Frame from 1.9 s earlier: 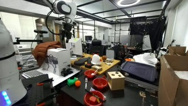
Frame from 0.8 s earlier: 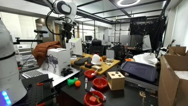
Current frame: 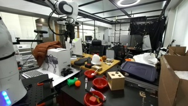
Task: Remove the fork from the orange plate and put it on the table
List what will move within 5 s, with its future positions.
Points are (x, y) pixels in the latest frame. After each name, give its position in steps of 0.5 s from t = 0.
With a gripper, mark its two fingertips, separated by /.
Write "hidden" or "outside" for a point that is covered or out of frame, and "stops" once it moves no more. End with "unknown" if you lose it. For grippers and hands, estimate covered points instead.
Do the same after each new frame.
gripper: (71, 43)/(66, 41) (85, 44)/(79, 42) (97, 48)/(90, 46) (102, 54)/(95, 53) (106, 56)/(99, 55) (106, 57)/(99, 55) (106, 57)/(99, 55) (106, 57)/(99, 55) (104, 59)/(98, 57) (98, 65)/(92, 62) (97, 68)/(91, 66)

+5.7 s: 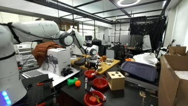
gripper: (95, 72)/(89, 70) (95, 70)/(89, 69) (96, 68)/(91, 67) (96, 70)/(91, 69) (98, 69)/(92, 69) (98, 70)/(92, 70) (97, 71)/(92, 71) (96, 72)/(93, 72) (96, 72)/(94, 72) (97, 72)/(96, 72) (98, 73)/(96, 73)

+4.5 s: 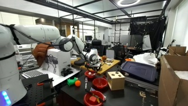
gripper: (97, 72)/(96, 72) (98, 73)/(96, 73) (98, 73)/(96, 73) (98, 74)/(97, 74) (98, 74)/(95, 74) (99, 74)/(93, 73) (100, 72)/(94, 71) (100, 70)/(94, 70) (100, 70)/(94, 69) (101, 70)/(95, 69) (101, 71)/(96, 70)

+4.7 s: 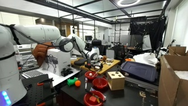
silver fork: (94, 75) (94, 75) (94, 75) (94, 75) (94, 75) (94, 71) (93, 73) (92, 75) (90, 75) (86, 75) (80, 80)
gripper: (101, 70)/(95, 69) (101, 71)/(96, 71) (100, 72)/(97, 71) (99, 72)/(99, 71) (99, 71)/(99, 71) (97, 68)/(96, 68) (96, 69)/(96, 69) (95, 74)/(95, 74) (94, 72)/(94, 71) (90, 72)/(90, 72) (83, 78)/(83, 78)

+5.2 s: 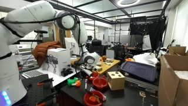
silver fork: (77, 82) (79, 85) (79, 88) (79, 87) (79, 85) (77, 85) (77, 85) (78, 85) (78, 87) (79, 92) (79, 92)
gripper: (83, 80)/(82, 80) (86, 83)/(85, 82) (86, 86)/(86, 86) (88, 85)/(87, 85) (87, 83)/(87, 83) (84, 84)/(84, 84) (85, 85)/(85, 84) (85, 85)/(85, 84) (85, 86)/(85, 85) (87, 86)/(86, 82) (91, 77)/(88, 73)

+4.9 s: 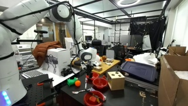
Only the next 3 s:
gripper: (90, 80)/(88, 76) (90, 71)/(86, 67) (89, 65)/(83, 61) (90, 54)/(85, 53) (91, 49)/(86, 48) (90, 45)/(84, 44) (88, 42)/(83, 42)

